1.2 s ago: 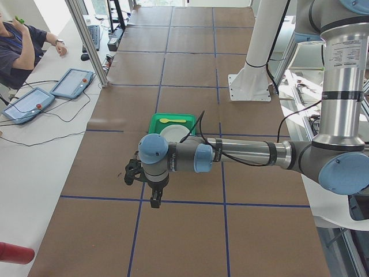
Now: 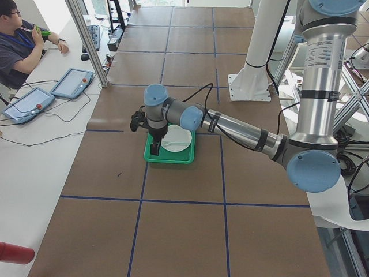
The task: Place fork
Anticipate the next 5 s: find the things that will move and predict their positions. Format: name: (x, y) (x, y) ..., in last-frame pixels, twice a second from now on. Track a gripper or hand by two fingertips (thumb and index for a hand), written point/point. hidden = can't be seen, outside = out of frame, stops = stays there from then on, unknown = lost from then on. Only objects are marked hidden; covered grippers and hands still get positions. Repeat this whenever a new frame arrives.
bright green handheld tool: (42, 32) (41, 35) (40, 37) (39, 37) (36, 37) (32, 37) stops
black robot gripper: (155, 155)/(155, 152) (161, 151)/(162, 148) (168, 147)/(169, 144) (172, 146)/(173, 143) (174, 147)/(174, 144) (174, 146)/(175, 144) (175, 146)/(175, 144) (174, 145)/(174, 143) (174, 144)/(174, 142) (173, 147)/(173, 146) (172, 152)/(172, 151)
human hand on the left: (34, 29)/(36, 26) (38, 34)/(42, 32) (43, 39)/(49, 38) (45, 39)/(51, 39) (43, 39)/(48, 38) (36, 40)/(43, 39) (32, 41)/(39, 38) (32, 40)/(38, 38) (31, 40)/(37, 38) (34, 40)/(39, 38) (37, 40)/(42, 38)

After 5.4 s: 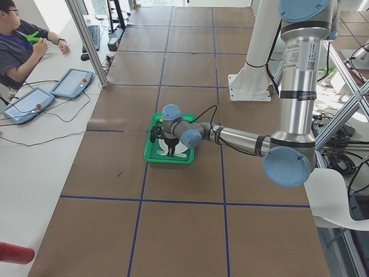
bright green handheld tool: (32, 38) (31, 39) (30, 40) (28, 40) (26, 39) (26, 39) (28, 40) (28, 40) stops
black robot gripper: (171, 156)/(171, 155) (167, 155)/(167, 152) (162, 158)/(163, 155) (156, 177)/(157, 174) (151, 195)/(152, 192) (153, 207)/(154, 204) (160, 213)/(161, 210) stops
human hand on the left: (40, 40)/(44, 39) (36, 43)/(43, 41) (33, 45)/(41, 43) (31, 45)/(37, 41) (29, 44)/(33, 40) (30, 43)/(34, 39) (33, 43)/(38, 39) (34, 43)/(39, 41) (32, 46)/(37, 44) (30, 46)/(36, 44) (28, 47)/(34, 45)

